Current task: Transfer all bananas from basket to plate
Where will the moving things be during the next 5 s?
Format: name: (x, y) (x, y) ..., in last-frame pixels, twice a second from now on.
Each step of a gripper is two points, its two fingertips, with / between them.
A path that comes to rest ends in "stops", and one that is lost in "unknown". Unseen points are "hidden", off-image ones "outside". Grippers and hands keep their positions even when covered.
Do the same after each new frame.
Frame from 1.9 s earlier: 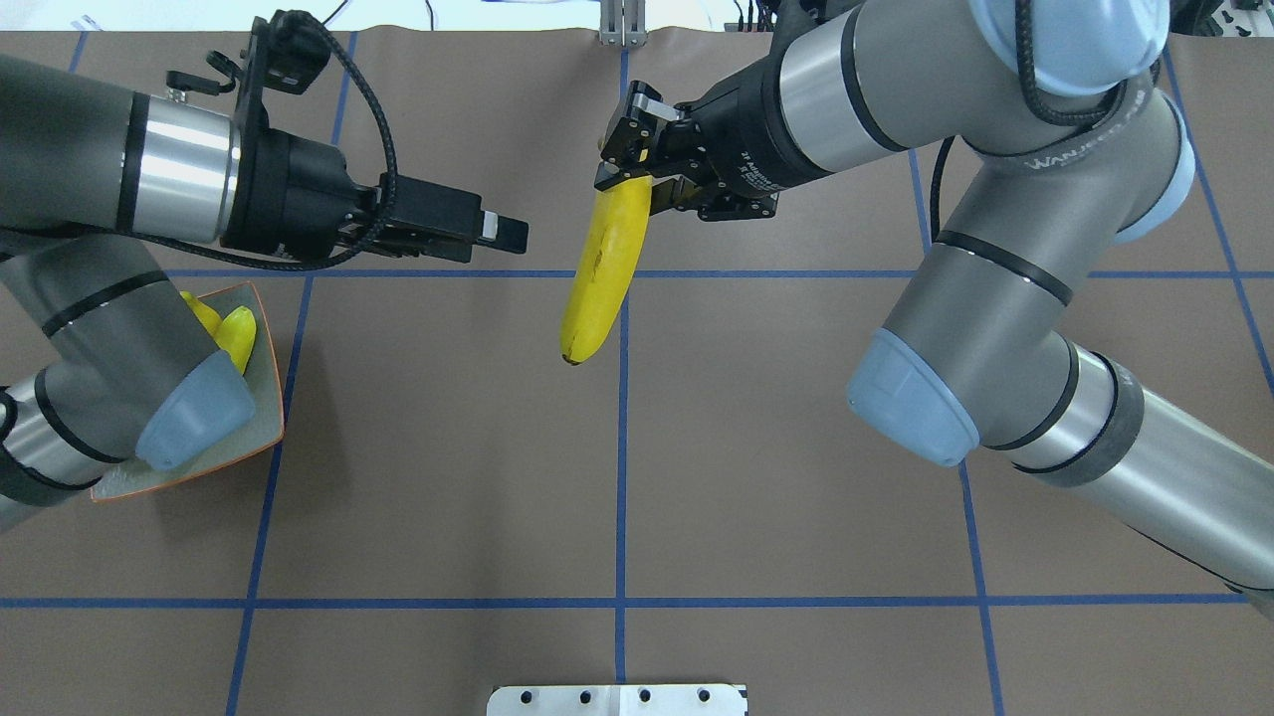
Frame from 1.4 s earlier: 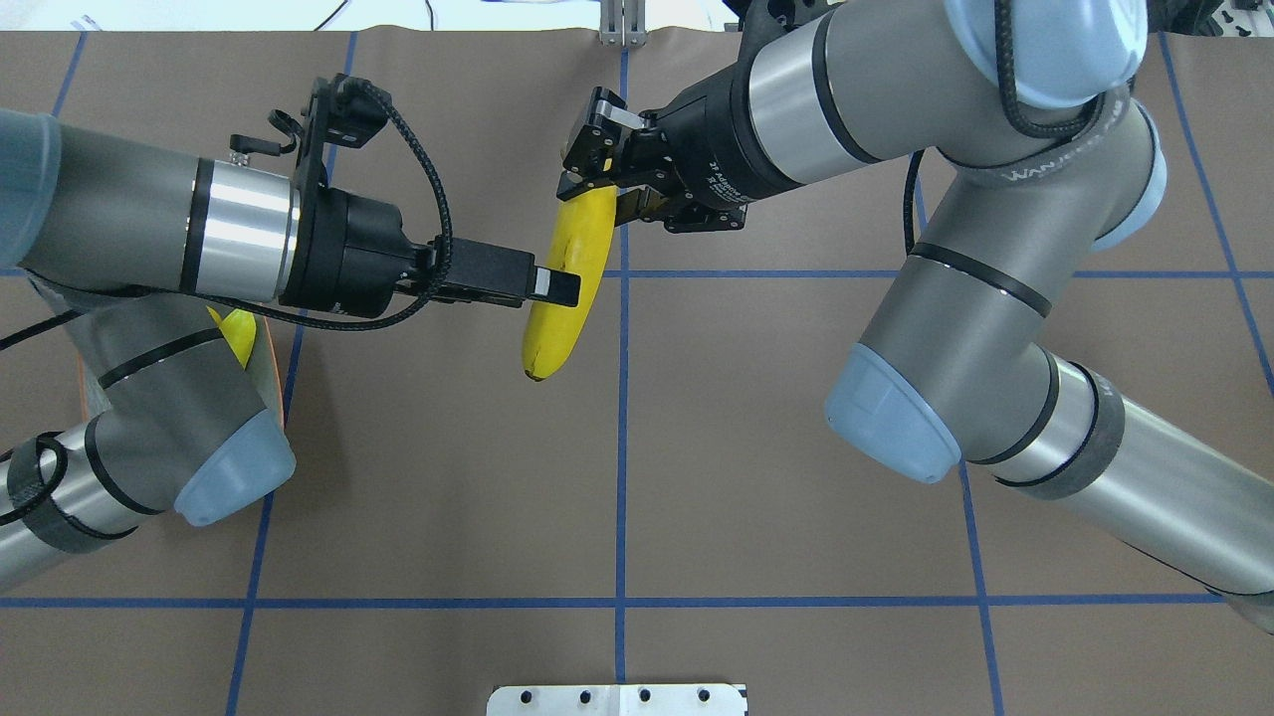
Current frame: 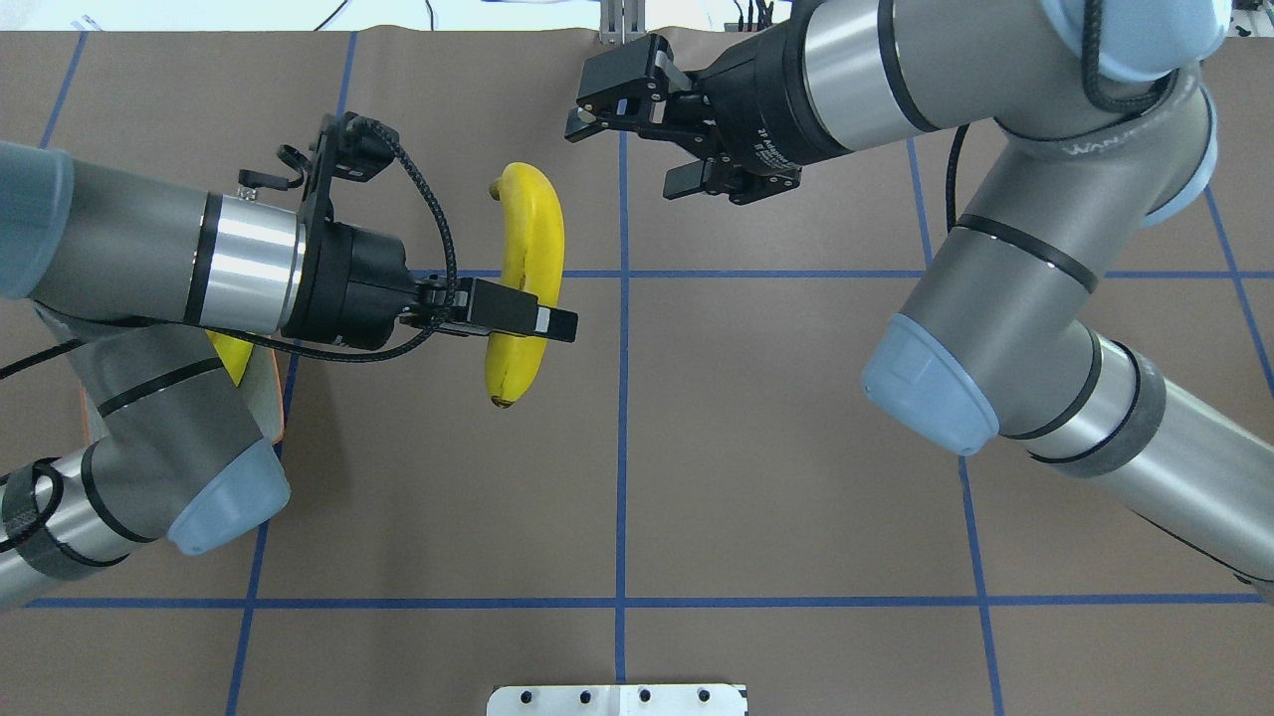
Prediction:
yellow banana: (528, 282) (409, 328) (272, 380) (233, 392) stops
robot's left gripper: (544, 326)/(567, 327) (396, 377)/(417, 378) (268, 422)/(289, 432) (235, 427)/(258, 442) (207, 410)/(240, 439) (161, 363)/(208, 404) (109, 310)/(155, 345) (107, 298)/(153, 332) (112, 292)/(158, 326) stops
robot's right gripper: (576, 134)/(665, 186) (766, 134)/(841, 166) (933, 154)/(1009, 160) (1060, 158)/(1136, 152) (1093, 150)/(1168, 145) (1102, 145)/(1177, 140) (1178, 166)/(1253, 151) outside outside outside outside

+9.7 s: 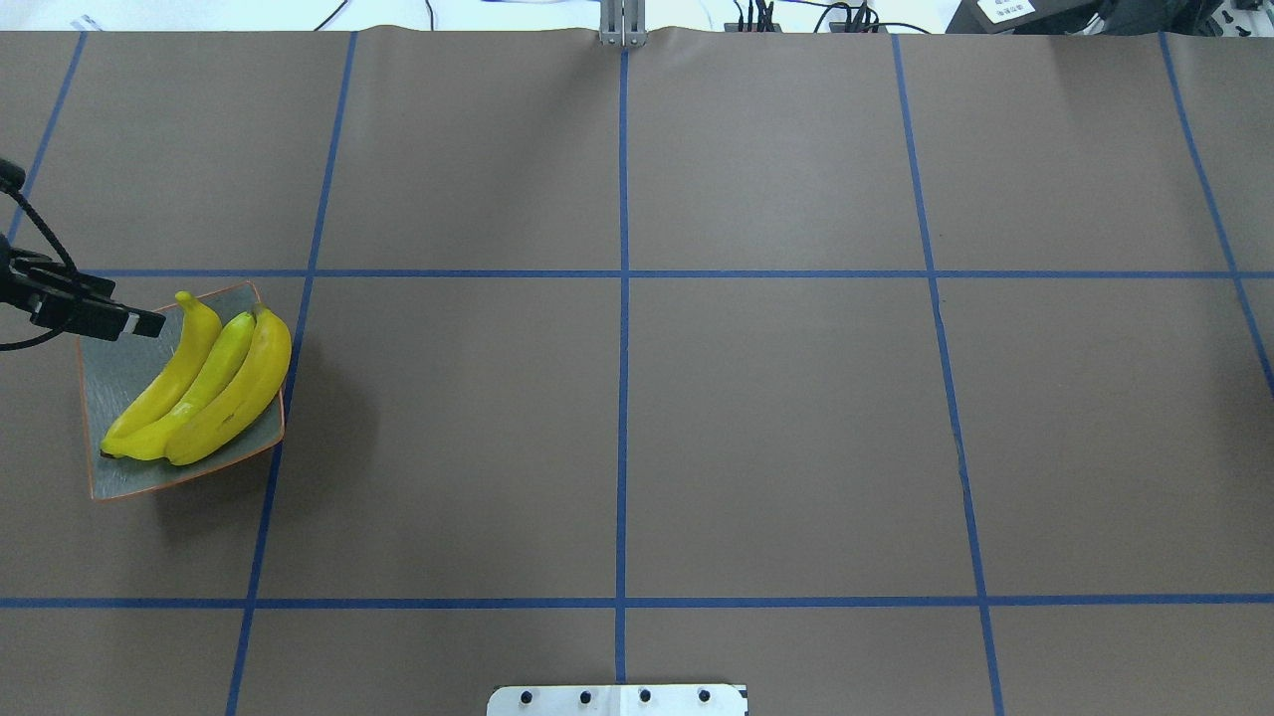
curved yellow banana: hidden hidden (1214, 44) (1023, 63) (754, 142) (648, 194) (563, 242) (490, 282) (490, 278) (490, 275) (441, 285)
robot's left gripper: (114, 292)/(160, 325) (115, 294)/(162, 324) (142, 273)/(193, 293) (184, 241)/(236, 250) (264, 188)/(318, 169) (344, 182)/(401, 149) (392, 214)/(451, 185) (441, 264)/(501, 242) (467, 288)/(522, 273) (492, 287)/(521, 280) (479, 290)/(506, 283)
robot's right gripper: outside outside outside outside/(1071, 4) (787, 54)/(809, 82) (639, 123)/(665, 151) (551, 163)/(581, 192) (518, 170)/(549, 199) (512, 167)/(544, 197) (506, 164)/(546, 197) (511, 104)/(601, 177)

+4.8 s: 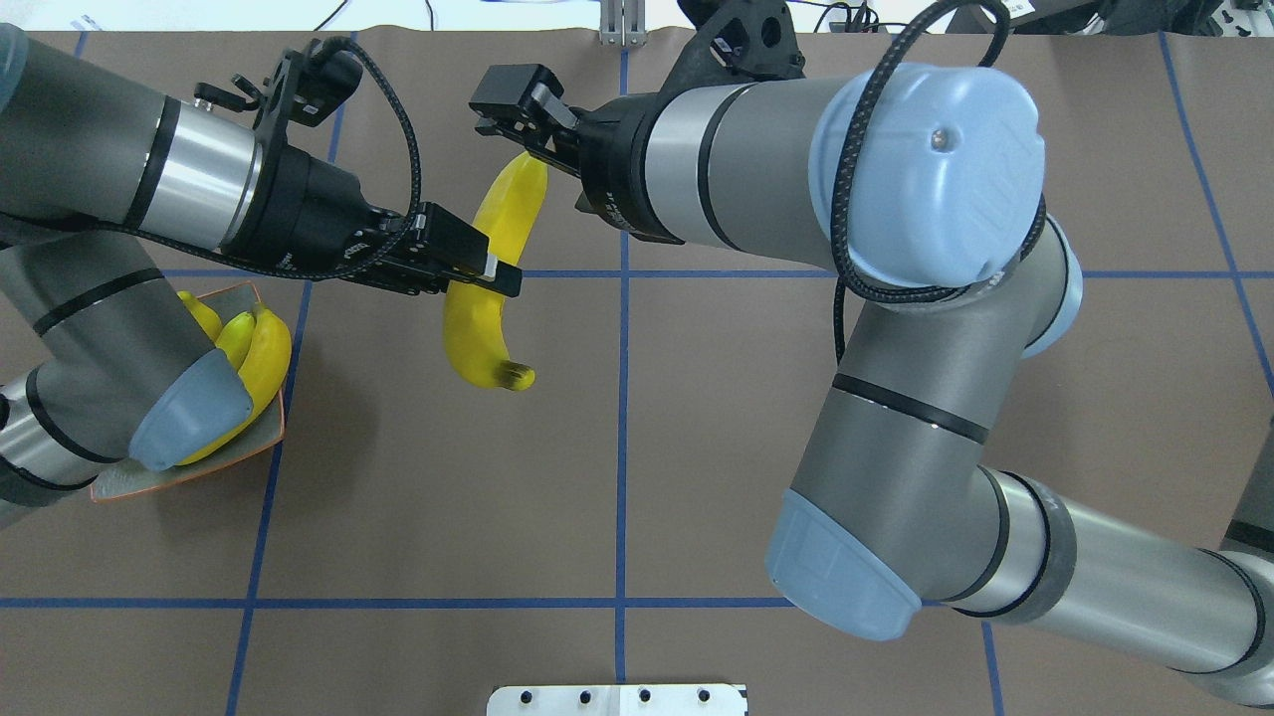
curved yellow banana: (490, 273) (370, 303) (251, 334) (175, 345) (149, 339) (144, 326) (153, 328) (152, 359) (141, 378) stops
robot's left gripper: (489, 288)/(516, 281) (417, 290)/(443, 282) (250, 323)/(273, 328) (171, 339)/(188, 360) (150, 318)/(161, 350) (146, 298)/(156, 330) (153, 299)/(162, 332) (159, 296)/(173, 357) (170, 298)/(188, 370) (166, 282)/(203, 336) (21, 220)/(83, 257)
robot's right gripper: (490, 129)/(574, 195) (603, 86)/(685, 152) (810, 96)/(889, 134) (951, 101)/(1031, 120) (1013, 104)/(1094, 117) (1047, 107)/(1128, 118) (1057, 101)/(1139, 113) (1056, 98)/(1137, 109) (1060, 96)/(1141, 108) (1106, 91)/(1188, 100) (1230, 137)/outside

